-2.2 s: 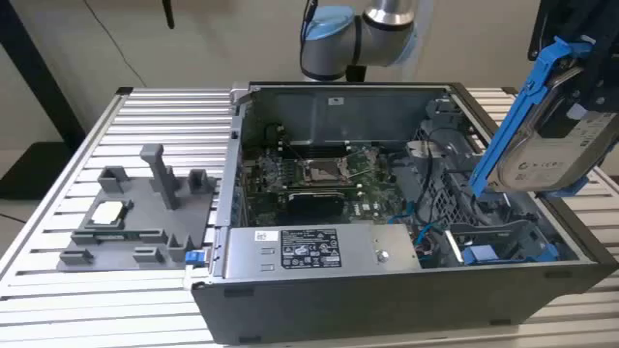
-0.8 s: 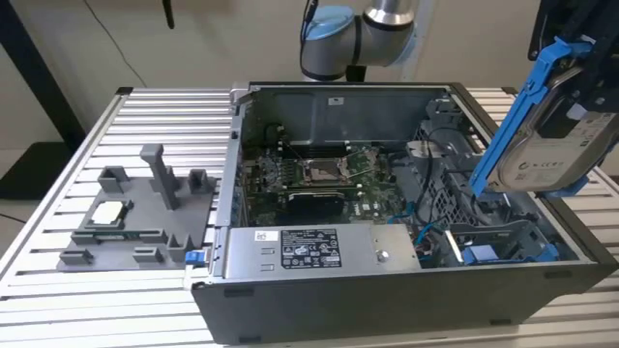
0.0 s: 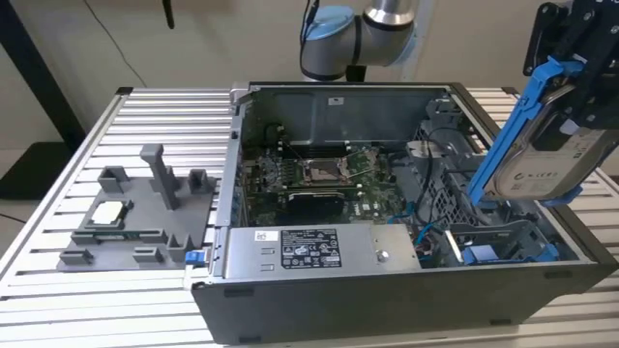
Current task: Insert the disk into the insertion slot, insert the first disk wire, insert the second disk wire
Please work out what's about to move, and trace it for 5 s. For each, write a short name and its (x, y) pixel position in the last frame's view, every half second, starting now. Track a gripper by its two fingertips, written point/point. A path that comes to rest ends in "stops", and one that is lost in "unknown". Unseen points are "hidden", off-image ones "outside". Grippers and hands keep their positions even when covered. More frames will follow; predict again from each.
hard disk in blue caddy: (554, 138) (550, 143) (547, 148) (543, 153) (539, 158) (535, 165) (532, 171) (530, 174) (529, 178) (527, 182) (525, 186)
gripper: (528, 131)/(543, 146) (526, 136)/(540, 151) (523, 139)/(537, 154) (521, 143)/(535, 158) (518, 149)/(532, 165) (515, 156)/(528, 172) (514, 159)/(526, 175) (513, 159)/(526, 175) (511, 163)/(523, 179) (510, 170)/(522, 187) (509, 175)/(521, 191)

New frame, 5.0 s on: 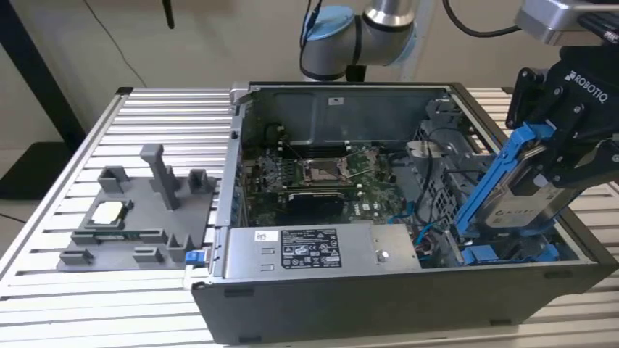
hard disk in blue caddy: (525, 186) (524, 189) (522, 193) (520, 195) (518, 197) (516, 200) (514, 204) (512, 206) (510, 209) (508, 213) (506, 219)
gripper: (509, 175)/(521, 191) (509, 178)/(521, 194) (508, 181)/(520, 198) (506, 183)/(518, 199) (505, 185)/(516, 201) (503, 187)/(514, 203) (500, 192)/(510, 208) (497, 196)/(507, 213) stops

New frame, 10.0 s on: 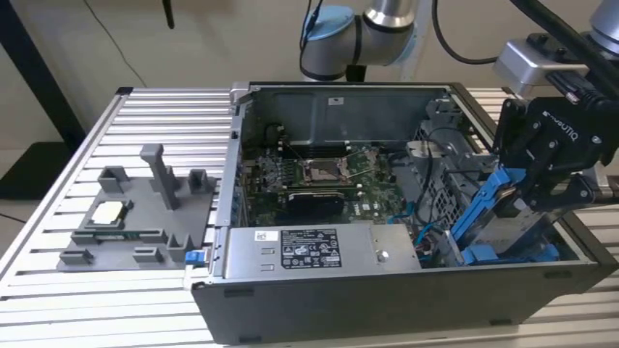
hard disk in blue caddy: (504, 219) (501, 223) (491, 239) (479, 259) stops
gripper: (494, 196)/(504, 212) (494, 195)/(504, 211) (493, 193)/(505, 213) (495, 187)/(509, 210) (502, 178)/(517, 200) (502, 177)/(517, 199) (502, 177)/(517, 199) (501, 176)/(516, 198) (496, 173)/(510, 194) (488, 169)/(501, 189) (482, 167)/(494, 187)

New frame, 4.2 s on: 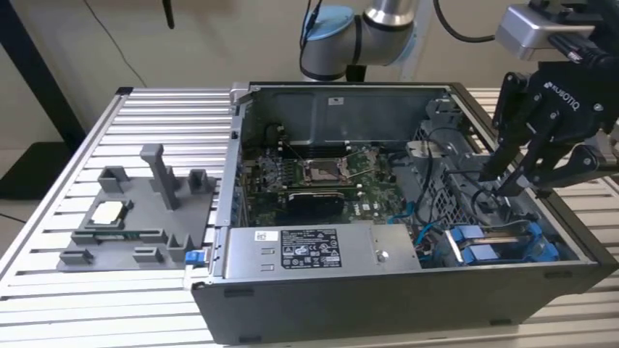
gripper: (493, 171)/(507, 192) (485, 168)/(498, 188) (481, 167)/(493, 187) (482, 167)/(494, 186) (480, 163)/(492, 182) (482, 162)/(493, 182) (486, 162)/(497, 181) (482, 162)/(494, 182) (484, 163)/(495, 181) (485, 165)/(493, 179) (486, 169)/(491, 176)

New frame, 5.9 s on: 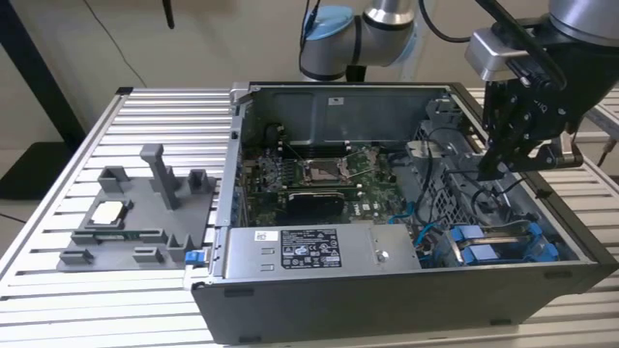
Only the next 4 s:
gripper: (487, 169)/(490, 175) (488, 171)/(492, 177) (491, 175)/(494, 180) (493, 178)/(497, 184) (496, 182)/(500, 188) stops

